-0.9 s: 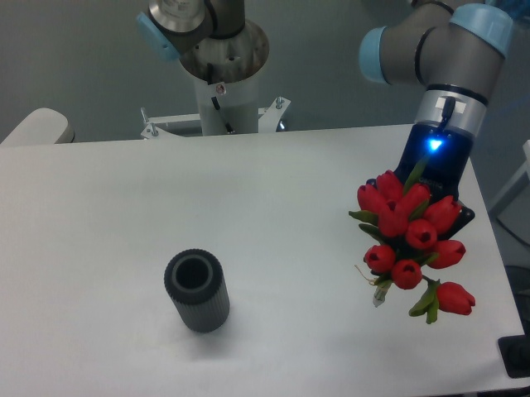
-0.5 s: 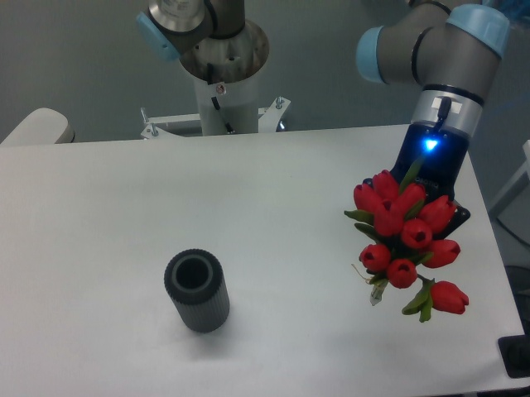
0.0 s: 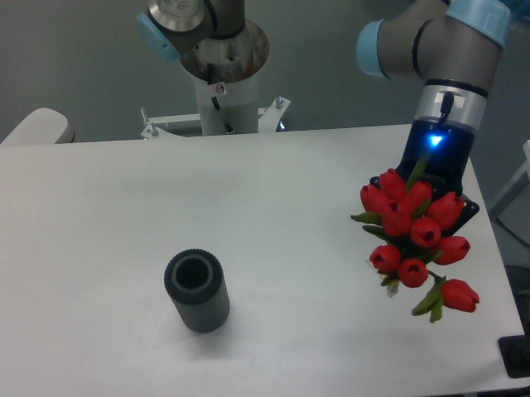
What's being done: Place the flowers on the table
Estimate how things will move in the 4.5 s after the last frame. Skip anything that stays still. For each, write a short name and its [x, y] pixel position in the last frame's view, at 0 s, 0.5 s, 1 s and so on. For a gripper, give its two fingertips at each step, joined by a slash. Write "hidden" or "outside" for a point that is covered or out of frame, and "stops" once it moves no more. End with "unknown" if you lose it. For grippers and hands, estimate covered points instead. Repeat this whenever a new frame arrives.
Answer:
red tulip bouquet: [415, 239] [412, 239] [376, 234] [346, 225] [325, 216] [312, 221] [304, 219] stops
gripper: [413, 266]/[389, 258] [429, 255]/[408, 249] [402, 239]/[388, 231] [367, 220]/[356, 211] [344, 211]/[336, 201] [334, 211]/[325, 200] [348, 222]/[323, 192] [383, 229]/[351, 201] [392, 253]/[344, 227] [387, 268]/[334, 244]

